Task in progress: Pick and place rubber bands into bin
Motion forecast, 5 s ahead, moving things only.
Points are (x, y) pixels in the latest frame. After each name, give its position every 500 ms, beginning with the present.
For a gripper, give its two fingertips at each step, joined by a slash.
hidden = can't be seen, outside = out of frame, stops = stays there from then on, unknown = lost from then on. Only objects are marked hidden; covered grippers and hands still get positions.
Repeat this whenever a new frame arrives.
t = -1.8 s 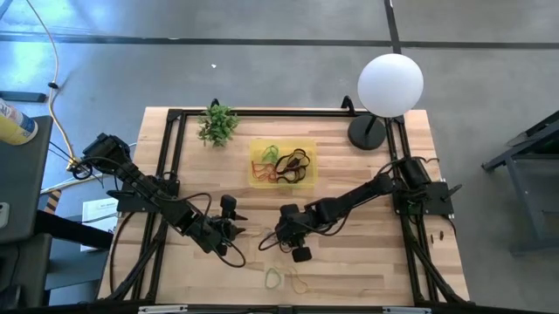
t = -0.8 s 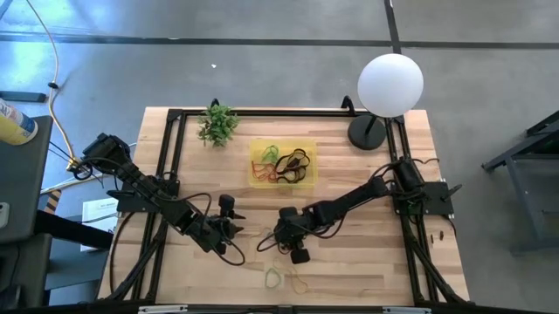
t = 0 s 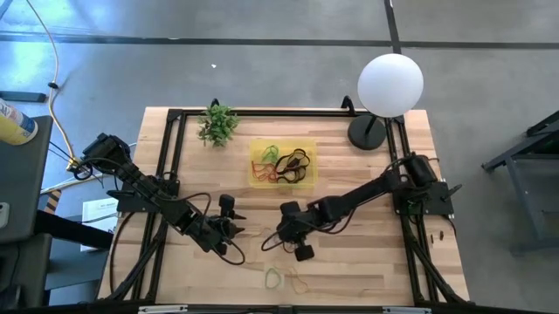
robot's left gripper: (246, 220)/(244, 229) (247, 220)/(245, 229) (247, 220)/(245, 229) (247, 220)/(245, 229) (247, 220)/(245, 229) (248, 229)/(245, 238) (259, 232)/(254, 241) stops
robot's right gripper: (283, 239)/(282, 238) (278, 221)/(278, 221) (274, 168)/(274, 167) (277, 165)/(277, 164) (277, 166)/(278, 161) (271, 186)/(270, 176) (278, 213)/(276, 204) (290, 242)/(288, 233) (296, 244)/(294, 236) stops

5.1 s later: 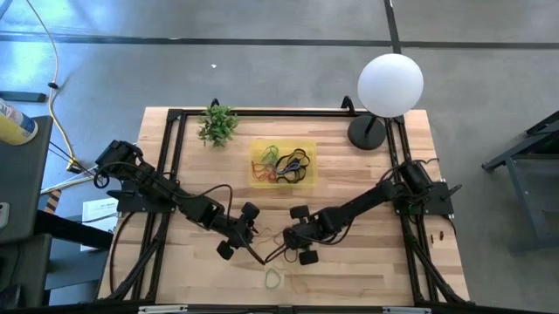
pale pink rubber band: hidden hidden hidden hidden (303, 214) hidden hidden hidden hidden (283, 170) (283, 170)
robot's right gripper: (293, 240)/(293, 239) (294, 240)/(294, 239) (295, 238)/(294, 238) (294, 230)/(294, 230) (290, 185)/(290, 185) (285, 160)/(285, 160) (283, 155)/(284, 153) (281, 162)/(283, 151) (284, 160)/(287, 147) (288, 165)/(290, 153) (289, 164)/(291, 153)

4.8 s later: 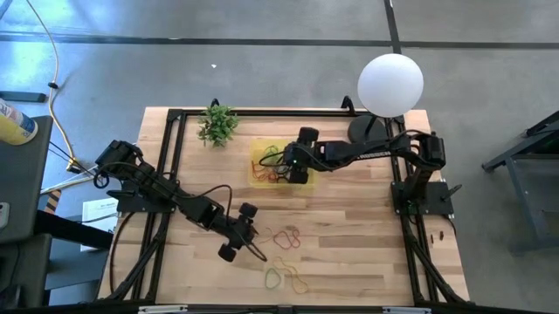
red rubber band: (286, 239) (286, 239) (286, 239) (286, 239) (286, 239) (286, 239) (286, 232) (286, 224) (281, 213) (273, 194) (270, 176)
robot's left gripper: (258, 234)/(253, 243) (254, 232)/(252, 241) (271, 232)/(266, 241) (287, 231)/(281, 238) (287, 233)/(282, 240) (284, 232)/(283, 233) (279, 231)/(279, 231) (281, 215)/(281, 215) (281, 198)/(281, 198) (276, 175)/(276, 175) (273, 150)/(273, 150)
robot's right gripper: (291, 159)/(294, 147) (285, 176)/(286, 164) (294, 226)/(291, 214) (318, 267)/(317, 256) (333, 286)/(332, 275) (332, 285)/(331, 274) stops

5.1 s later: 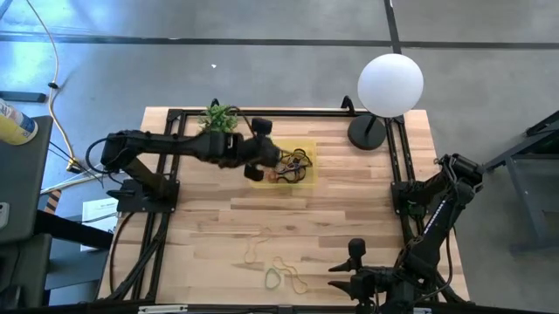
robot's left gripper: (272, 146)/(272, 146) (268, 147)/(268, 147) (269, 156)/(268, 157) (271, 169)/(267, 178) (255, 214)/(250, 224) (253, 227)/(253, 238) (258, 228)/(257, 238) (256, 232)/(256, 238) (258, 233)/(258, 233) (260, 223)/(260, 223) (264, 217)/(264, 217)
robot's right gripper: (329, 282)/(328, 271) (329, 282)/(328, 271) (329, 282)/(328, 271) (328, 282)/(327, 271) (311, 258)/(311, 248) (304, 242)/(305, 233) stops

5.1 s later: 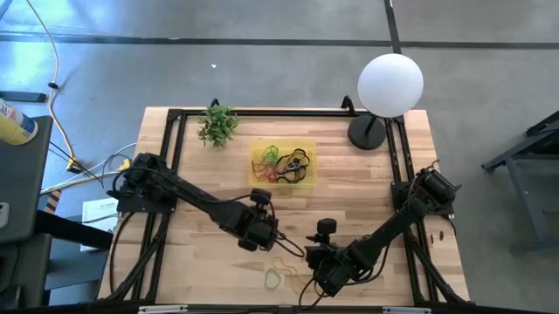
robot's left gripper: (264, 216)/(264, 216) (264, 201)/(264, 201) (275, 179)/(275, 179) (277, 150)/(277, 150) (282, 143)/(282, 143) (280, 145)/(280, 146) (277, 155)/(273, 166) (255, 200)/(249, 211) (237, 215)/(234, 227) stops
robot's right gripper: (305, 245)/(306, 237) (305, 245)/(306, 237) (305, 246)/(306, 237) (304, 247)/(304, 239) (301, 252)/(302, 243) (299, 253)/(300, 244) (301, 260)/(301, 251) (299, 274)/(297, 264) (294, 271)/(293, 262) (286, 268)/(285, 260) (279, 265)/(278, 257)

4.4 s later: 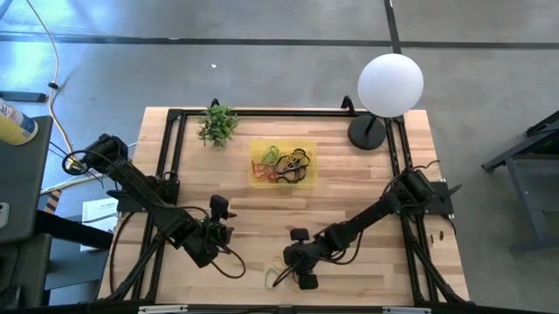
yellow rubber band: (291, 275) (291, 275) (291, 275) (291, 275) (291, 275) (290, 271) (284, 258) (281, 243) (282, 227) (282, 185) (284, 157)
robot's right gripper: (289, 270)/(288, 262) (280, 266)/(278, 257) (277, 263)/(276, 255) (278, 260)/(277, 252) (279, 256)/(279, 256) (277, 251)/(277, 251) (277, 244)/(277, 244) (276, 236)/(276, 236) (278, 217)/(278, 217) (278, 174)/(278, 174) (280, 138)/(280, 138)

